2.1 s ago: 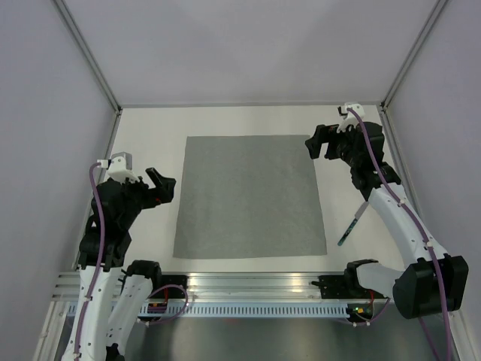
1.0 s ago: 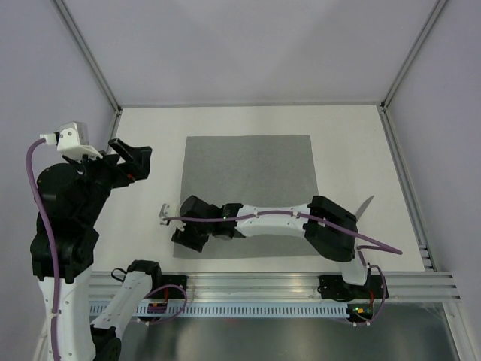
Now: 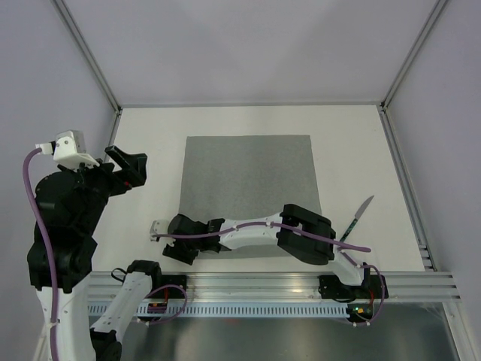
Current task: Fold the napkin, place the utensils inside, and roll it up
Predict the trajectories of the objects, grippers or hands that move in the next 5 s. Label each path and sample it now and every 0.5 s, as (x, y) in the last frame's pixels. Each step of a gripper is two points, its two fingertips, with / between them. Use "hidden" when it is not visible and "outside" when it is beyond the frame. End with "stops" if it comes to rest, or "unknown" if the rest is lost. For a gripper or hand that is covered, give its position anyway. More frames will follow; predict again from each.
gray cloth napkin: (250, 197) (250, 197) (247, 199) (247, 199) (251, 195) (256, 191) (261, 187) (264, 184) (266, 182) stops
robot's left gripper: (115, 162)/(144, 153) (116, 165)/(145, 156) (116, 166)/(145, 157) (116, 166)/(145, 157) (125, 171)/(152, 163) (135, 180)/(161, 172) (141, 191)/(166, 185) stops
robot's right gripper: (179, 258)/(183, 244) (177, 255)/(180, 244) (177, 248)/(177, 248) (177, 242)/(177, 242) (190, 210)/(190, 210) (227, 175)/(227, 175) (242, 164)/(242, 164) (255, 153)/(255, 153) (266, 144)/(266, 144) (274, 137)/(274, 137) (278, 136)/(278, 136)

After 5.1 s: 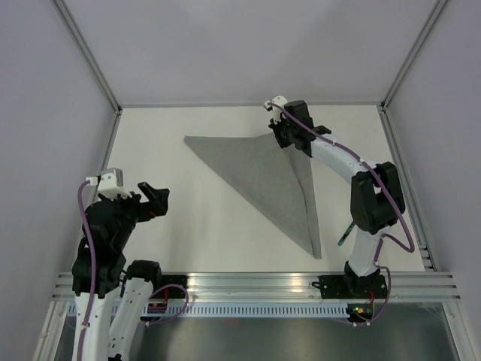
robot's right gripper: (279, 136)/(279, 136) (283, 135)/(283, 135) (285, 134)/(285, 134) (286, 131)/(286, 131) (288, 130)/(288, 130) (289, 130)/(289, 130) (292, 129)/(292, 129) (293, 130)/(293, 130) (295, 132)/(295, 132) (304, 131)/(320, 124) (354, 188)/(371, 185)

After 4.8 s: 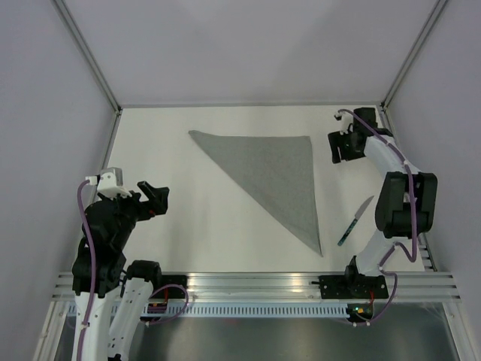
knife with green handle: (356, 220) (356, 220) (356, 220) (355, 220) (350, 218) (347, 219) (348, 219) (350, 218) (349, 206) (328, 179) (285, 164)
robot's right gripper: (334, 160)/(351, 157) (353, 211)/(370, 206) (350, 221)/(366, 217) (346, 218)/(361, 213) (336, 204)/(351, 200) (343, 212)/(357, 205) (348, 225)/(360, 215) (355, 229)/(361, 224) (359, 219)/(359, 219) (348, 183)/(348, 183) (291, 172)/(291, 172)

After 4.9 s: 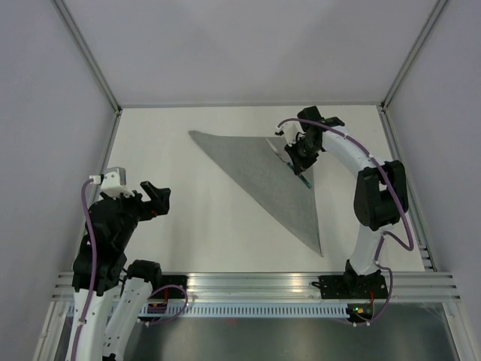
knife with green handle: (289, 163) (258, 174) (248, 184) stops
robot's left gripper: (142, 193)/(168, 188) (142, 193)/(167, 188) (142, 193)/(167, 188) (142, 193)/(167, 188) (142, 193)/(167, 188) (142, 193)/(167, 188) (152, 179)/(176, 177) (247, 194)/(269, 208) (300, 233)/(313, 256) (312, 245)/(321, 269) (317, 248)/(322, 266)
robot's right gripper: (298, 171)/(298, 171) (266, 182)/(266, 182) (256, 191)/(256, 191) (255, 191)/(255, 191) (255, 191)/(255, 191) (252, 190)/(255, 188) (252, 183)/(256, 179) (320, 140)/(326, 140) (331, 148)/(337, 148) (332, 150)/(337, 151) (332, 152)/(337, 152)

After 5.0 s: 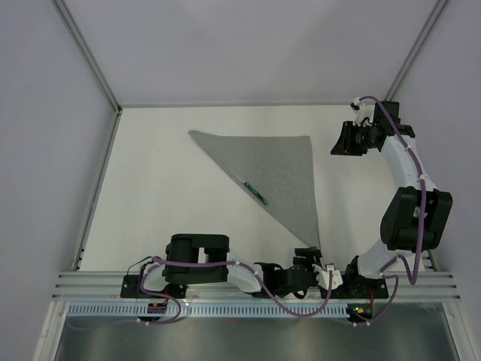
gray cloth napkin: (270, 178) (270, 178) (270, 177) (269, 176) (266, 170) (263, 167) (261, 165) stops
robot's left gripper: (317, 248)/(322, 266) (317, 248)/(320, 257) (323, 249)/(323, 249) (317, 226)/(317, 226) (276, 184)/(276, 184) (252, 173)/(252, 173) (238, 165)/(238, 165) (231, 162)/(231, 162) (226, 160)/(226, 160) (215, 157)/(227, 154) (189, 137)/(197, 130)
robot's right gripper: (332, 152)/(337, 152) (332, 152)/(337, 153) (332, 152)/(337, 153) (332, 152)/(337, 153) (331, 152)/(336, 152) (331, 152)/(336, 152) (329, 153)/(333, 153) (325, 154)/(330, 154) (323, 153)/(328, 153) stops

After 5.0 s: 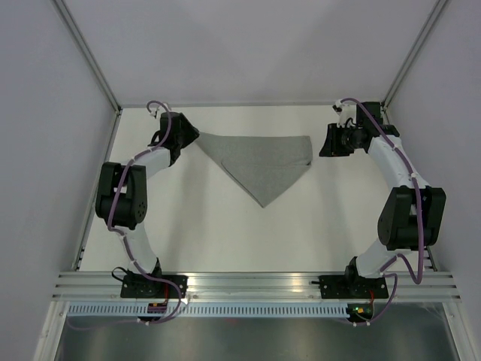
gray cloth napkin: (259, 162) (259, 162) (259, 163) (262, 164) (266, 165) (276, 171) stops
robot's left gripper: (189, 137)/(197, 131) (193, 144)/(199, 138) (198, 140)/(198, 140) (206, 137)/(206, 137) (248, 153)/(248, 153) (261, 185)/(261, 185) (265, 194)/(265, 194) (267, 197)/(270, 200) (271, 199)/(276, 205) (277, 200)/(282, 206) (279, 196)/(286, 204)
robot's right gripper: (320, 154)/(325, 153) (319, 154)/(324, 154) (318, 155)/(323, 154) (310, 158)/(315, 158) (307, 160)/(311, 159) (306, 162)/(310, 161) (304, 164)/(308, 162) stops

